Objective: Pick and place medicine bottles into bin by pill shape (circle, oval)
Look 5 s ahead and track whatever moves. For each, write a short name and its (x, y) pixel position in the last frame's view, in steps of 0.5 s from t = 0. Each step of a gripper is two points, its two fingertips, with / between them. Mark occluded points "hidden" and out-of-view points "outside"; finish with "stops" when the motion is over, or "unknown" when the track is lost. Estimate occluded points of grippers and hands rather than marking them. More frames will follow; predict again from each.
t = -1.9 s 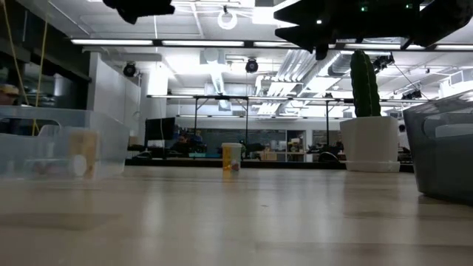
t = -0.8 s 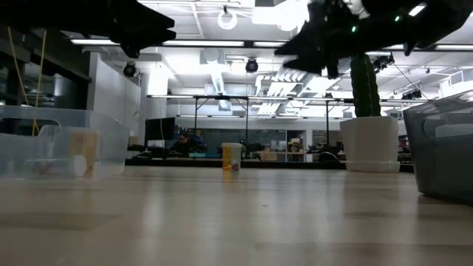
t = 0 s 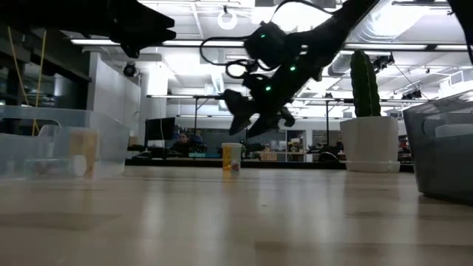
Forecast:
clear greenish pill bottle: (236, 157) (236, 157) (240, 157) (241, 158) (241, 157) (253, 140) (266, 115) (263, 97) (251, 83) (223, 74) (205, 66)
robot's left gripper: (175, 34)/(174, 25) (175, 34)/(174, 24) (175, 35)/(174, 24) (175, 35)/(174, 24) (175, 35)/(174, 24) (174, 43)/(172, 34) (165, 35)/(162, 24) (166, 43)/(163, 33) (174, 58)/(171, 48) (201, 78)/(200, 70) (212, 74)/(211, 64)
robot's right gripper: (230, 133)/(246, 136) (227, 140)/(243, 142) (229, 143)/(245, 146) (232, 145)/(247, 147) (237, 145)/(245, 146) (252, 126)/(258, 125) (273, 100)/(277, 102) (267, 78)/(269, 82) (253, 69)/(255, 74) (217, 64)/(219, 69) (210, 44)/(211, 50)

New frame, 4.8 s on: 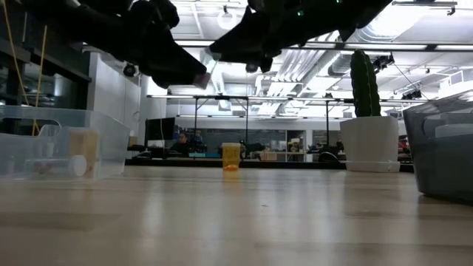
clear greenish pill bottle: (206, 68) (204, 63) (202, 59) (201, 60) (200, 62) (148, 75) (84, 90) (72, 121) (61, 151) (50, 165) (47, 167)
robot's left gripper: (207, 81)/(206, 72) (212, 73)/(210, 65) (211, 72)/(210, 66) (211, 71)/(210, 67) (210, 75)/(210, 71) (169, 66)/(169, 62) (85, 106)/(82, 101) (59, 135)/(52, 133) (69, 149)/(65, 149) (71, 149)/(63, 150) (125, 78)/(120, 73)
robot's right gripper: (211, 51)/(213, 57) (208, 39)/(210, 45) (208, 39)/(210, 45) (208, 39)/(210, 46) (213, 25)/(217, 37) (247, 65)/(254, 71) (253, 68)/(259, 76) stops

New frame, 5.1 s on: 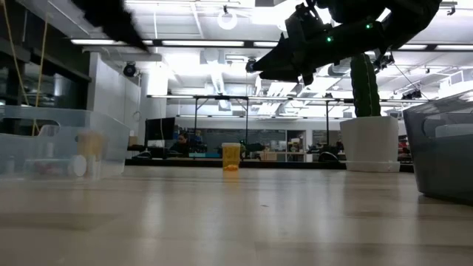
amber pill bottle with white cap: (231, 157) (231, 157) (231, 157) (231, 157) (231, 157) (231, 157) (231, 157) (232, 157) (233, 151) (242, 126) (221, 98)
robot's left gripper: (152, 55)/(149, 50) (186, 64)/(186, 56) (183, 67)/(182, 60) (183, 67)/(182, 61) (183, 67)/(182, 61) (183, 68)/(182, 61) (183, 68)/(182, 60) (183, 68)/(182, 60) (182, 69)/(181, 61) (174, 77)/(173, 70) (177, 76)/(173, 66)
robot's right gripper: (253, 68)/(259, 76) (253, 68)/(259, 76) (253, 68)/(259, 76) (254, 71)/(262, 80) (230, 108)/(243, 112) (220, 130)/(240, 132) (219, 140)/(239, 143) (222, 144)/(238, 146) (222, 140)/(234, 141) (245, 128)/(255, 129) (228, 77)/(235, 86)

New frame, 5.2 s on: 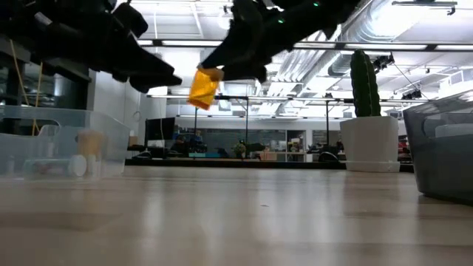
amber pill bottle with white cap: (205, 87) (189, 71) (192, 71) (195, 70) (191, 64) (186, 53) (184, 101) (183, 149) (200, 157) (217, 165) (221, 166)
robot's left gripper: (181, 81)/(174, 72) (189, 88)/(181, 75) (199, 84)/(192, 71) (199, 80)/(191, 67) (202, 77)/(195, 63) (204, 70)/(196, 55) (203, 68)/(197, 57) (201, 74)/(197, 65) (200, 77)/(196, 71) (199, 81)/(196, 74) (198, 84)/(196, 78)
robot's right gripper: (205, 67)/(211, 77) (188, 48)/(193, 59) (188, 47)/(193, 59) (187, 46)/(193, 59) (184, 39)/(190, 53) (180, 28)/(187, 43) (181, 31)/(188, 45) (181, 28)/(193, 46) (186, 25)/(197, 43) outside/(193, 23) (212, 79)/(222, 95)

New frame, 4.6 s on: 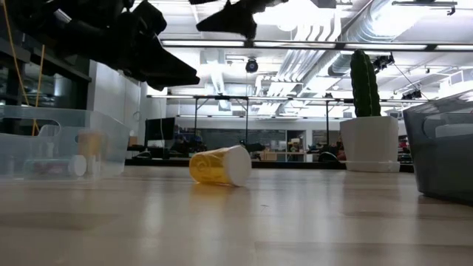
amber pill bottle with white cap: (220, 166) (221, 166) (221, 166) (224, 161) (228, 140) (224, 109) (221, 90) (220, 89) (215, 92) (204, 99) (117, 68)
robot's left gripper: (199, 81)/(196, 75) (198, 84)/(196, 78) (198, 86)/(195, 80) (198, 86)/(195, 80) (195, 91)/(192, 86) (198, 93)/(192, 84) (218, 99)/(212, 91) (228, 95)/(221, 90) (226, 94)/(222, 92) (211, 104)/(208, 105) (122, 80)/(118, 73)
robot's right gripper: (190, 0)/(197, 26) (214, 105)/(226, 117) (220, 170)/(237, 169) (223, 176)/(238, 174) (261, 146)/(265, 142) (233, 103)/(238, 105) (223, 95)/(228, 98) (225, 96)/(228, 99) (225, 96)/(228, 99) (240, 81)/(246, 82) (268, 115)/(276, 115)

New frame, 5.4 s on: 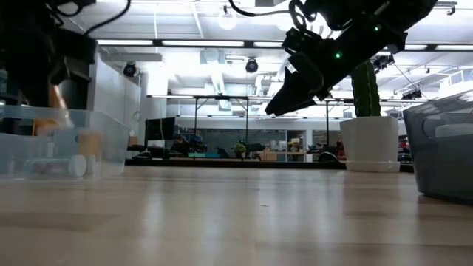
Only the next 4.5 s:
amber pill bottle with white cap: (52, 111) (61, 139) (61, 141) stops
robot's left gripper: (49, 117)/(43, 116) (62, 142)/(55, 146) (65, 147)/(54, 153) (75, 135)/(56, 140) (175, 61)/(170, 53) (184, 50)/(180, 34) (183, 51)/(177, 35) (163, 33)/(145, 2) (85, 21)/outside outside
robot's right gripper: (265, 112)/(274, 114) (264, 111)/(273, 112) (264, 110)/(273, 112) (264, 110)/(272, 113) (260, 103)/(263, 107) (241, 46)/(244, 61) (240, 48)/(244, 65) (246, 26)/(249, 51) (259, 14)/(258, 47) (261, 24)/(260, 55)

